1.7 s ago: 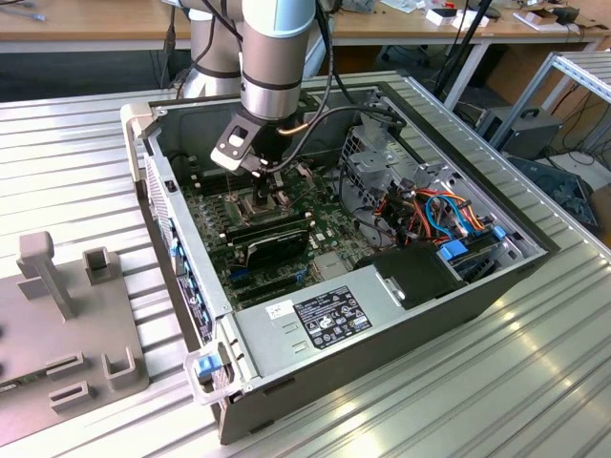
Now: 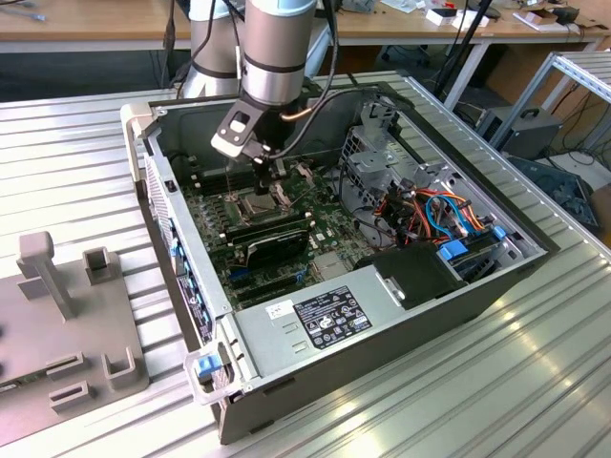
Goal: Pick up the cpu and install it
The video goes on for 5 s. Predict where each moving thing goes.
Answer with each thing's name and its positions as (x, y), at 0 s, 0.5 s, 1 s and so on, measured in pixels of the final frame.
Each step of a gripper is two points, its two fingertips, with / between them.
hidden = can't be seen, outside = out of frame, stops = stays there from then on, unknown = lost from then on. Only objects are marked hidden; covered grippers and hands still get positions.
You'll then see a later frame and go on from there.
gripper: (262, 192)/(262, 191) (264, 184)/(263, 184) (264, 180)/(264, 180) (265, 179)/(264, 179) (265, 179)/(264, 179) (265, 178)/(265, 178) (266, 172)/(265, 172) (267, 167)/(266, 166) stops

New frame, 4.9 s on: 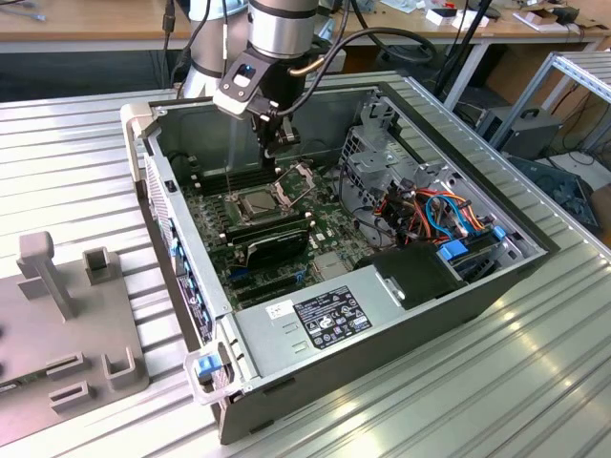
gripper: (267, 165)/(267, 164) (272, 164)/(272, 163) (278, 163)/(277, 162) (284, 161)/(284, 161) (287, 161)/(287, 161) (287, 161)/(287, 161) (290, 160)/(290, 160) stops

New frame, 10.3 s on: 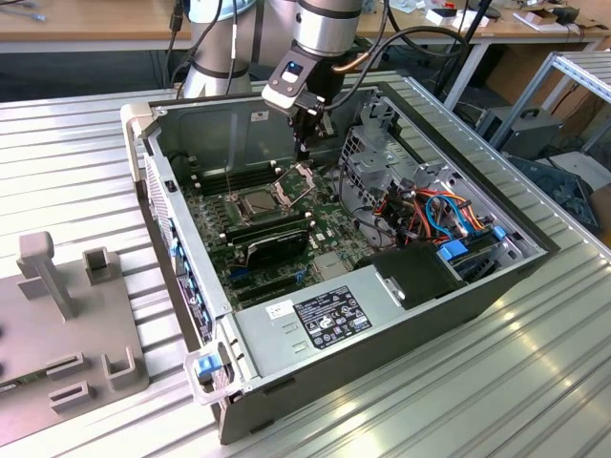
gripper: (301, 158)/(301, 158) (301, 158)/(301, 158) (301, 158)/(301, 158) (303, 158)/(303, 157) (308, 157)/(308, 157) (321, 157)/(321, 156) (323, 160)/(323, 159) (323, 165)/(323, 165) (322, 170)/(322, 170) stops

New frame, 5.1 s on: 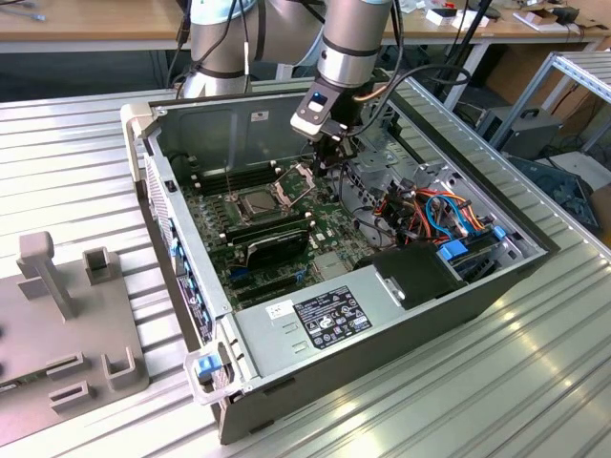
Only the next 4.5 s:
metal CPU socket load plate: (294, 184) (293, 184) (293, 183) (291, 183) (290, 182) (283, 182) (272, 188) (259, 201) stops
gripper: (320, 174)/(319, 174) (317, 175)/(317, 174) (312, 176)/(312, 175) (309, 176)/(309, 176) (305, 177)/(305, 177) (295, 179)/(295, 179) (285, 181)/(285, 181) (283, 182)/(283, 182) (281, 182)/(281, 182) (268, 187)/(268, 187)

